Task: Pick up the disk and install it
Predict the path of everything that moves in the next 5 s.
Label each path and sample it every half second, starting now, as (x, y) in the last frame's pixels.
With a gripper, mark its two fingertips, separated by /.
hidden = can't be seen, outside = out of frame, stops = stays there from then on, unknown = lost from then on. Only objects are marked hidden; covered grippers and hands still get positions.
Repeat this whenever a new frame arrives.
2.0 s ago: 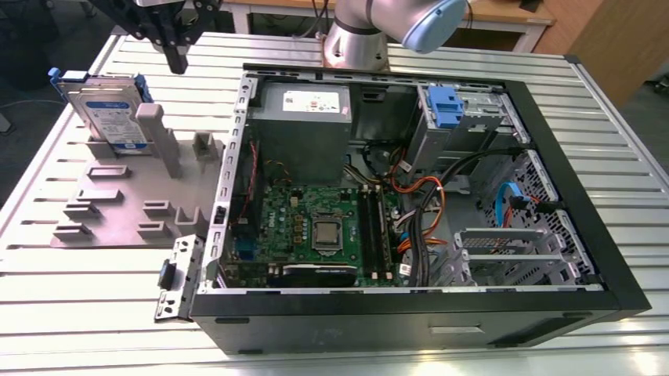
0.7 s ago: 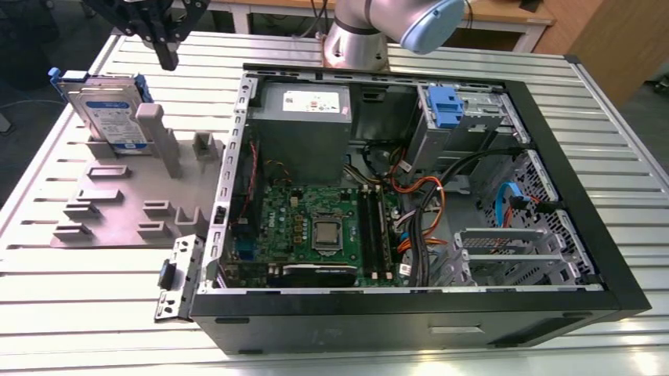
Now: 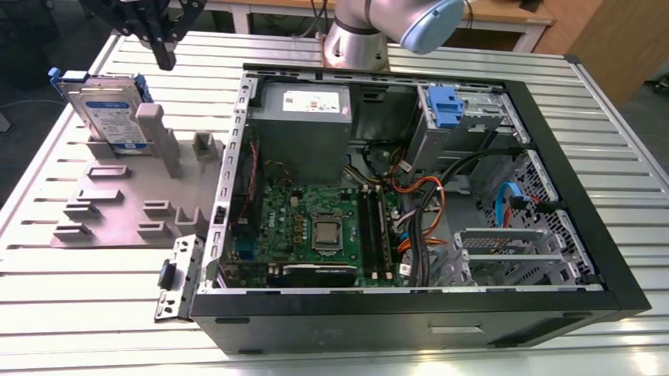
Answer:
gripper: (174, 66)/(173, 66) (172, 66)/(171, 66) (170, 66)/(170, 66) (170, 66)/(169, 66) (169, 66)/(169, 66) (167, 65)/(167, 65) (161, 64)/(160, 64) (157, 64)/(157, 64) stops

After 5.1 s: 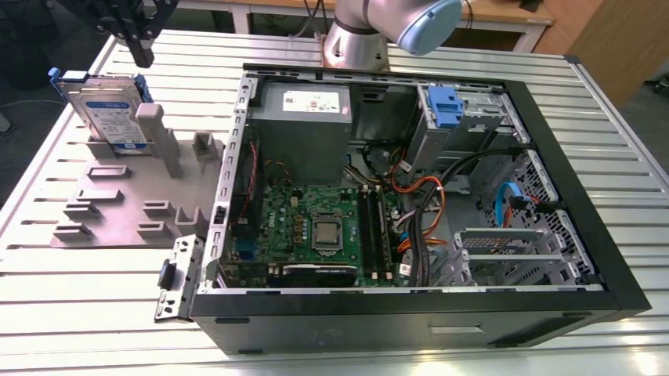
gripper: (152, 64)/(151, 64) (151, 64)/(151, 64) (151, 64)/(151, 64) (151, 63)/(150, 63) (148, 62)/(147, 61) (141, 60)/(141, 60) (141, 60)/(140, 60) (141, 60)/(140, 60) (140, 60)/(139, 60) (136, 60)/(135, 60) (132, 59)/(131, 59)

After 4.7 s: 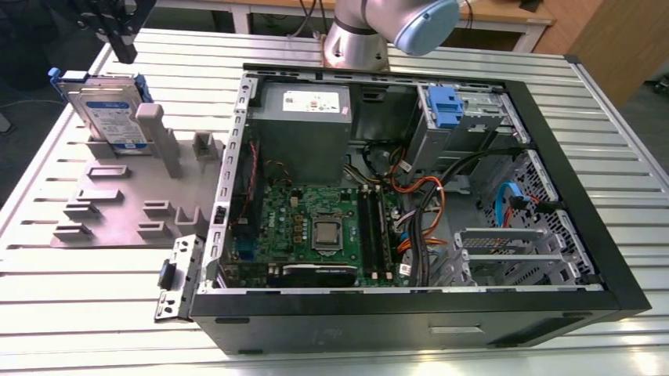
gripper: (134, 60)/(133, 60) (132, 59)/(131, 59) (131, 59)/(130, 59) (128, 59)/(127, 59) (125, 58)/(124, 58) (123, 57)/(122, 57) (115, 57)/(115, 57) (109, 54)/(109, 54) (94, 53)/(94, 53) (88, 53)/(87, 53) (87, 53)/(87, 53)

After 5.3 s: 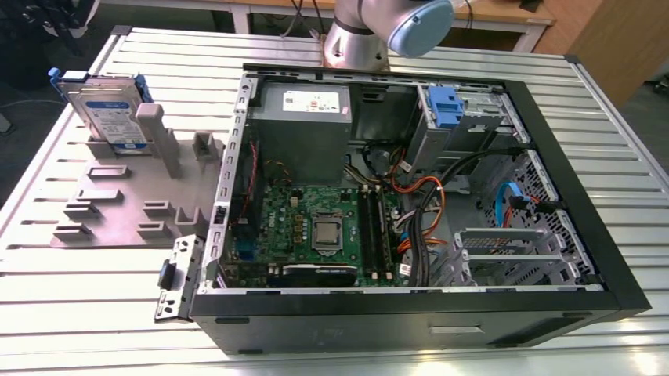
gripper: (87, 53)/(86, 53) (85, 53)/(85, 53) (81, 53)/(81, 53) (76, 52)/(75, 52) (70, 51)/(69, 51) stops

